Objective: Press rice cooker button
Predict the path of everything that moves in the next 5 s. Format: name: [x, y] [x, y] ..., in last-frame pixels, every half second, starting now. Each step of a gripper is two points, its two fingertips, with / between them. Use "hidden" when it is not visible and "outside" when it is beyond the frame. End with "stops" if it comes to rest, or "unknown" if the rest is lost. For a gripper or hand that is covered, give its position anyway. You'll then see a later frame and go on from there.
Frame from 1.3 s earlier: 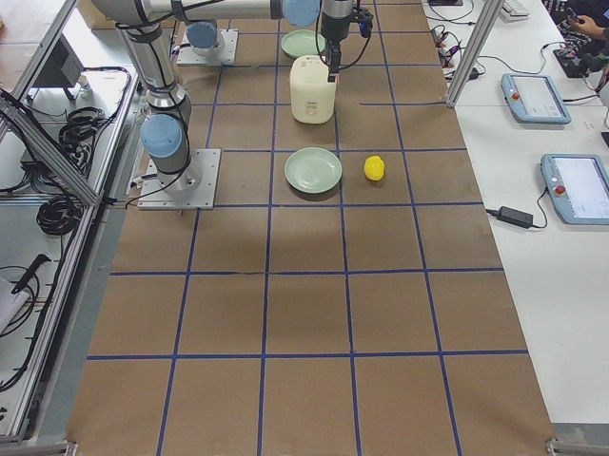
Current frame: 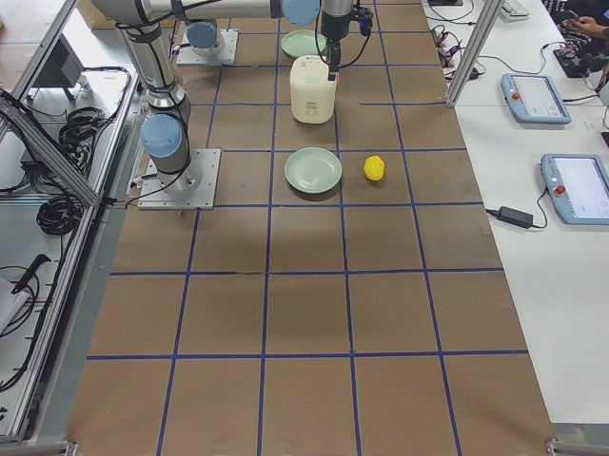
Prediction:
black robot gripper: [332, 80]/[332, 77] [328, 74]/[328, 71] [324, 68]/[324, 65] [320, 61]/[320, 59] [322, 61]/[322, 59] [322, 63]/[322, 61] [320, 66]/[320, 64] [317, 71]/[317, 69] [314, 75]/[314, 73] stops

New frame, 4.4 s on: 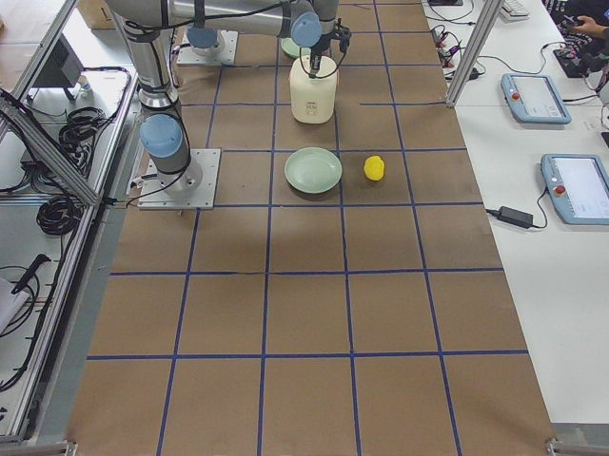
white rice cooker: [313, 89] [313, 89] [313, 89] [313, 89] [313, 89] [313, 88] [313, 83] [313, 73] stops
black robot gripper: [312, 78]/[312, 76] [311, 79]/[312, 77] [311, 79]/[311, 77] [311, 79]/[312, 77] [316, 73]/[316, 72] [321, 68]/[321, 66] [328, 65]/[328, 63] [338, 67]/[339, 65] [344, 76]/[344, 74] stops

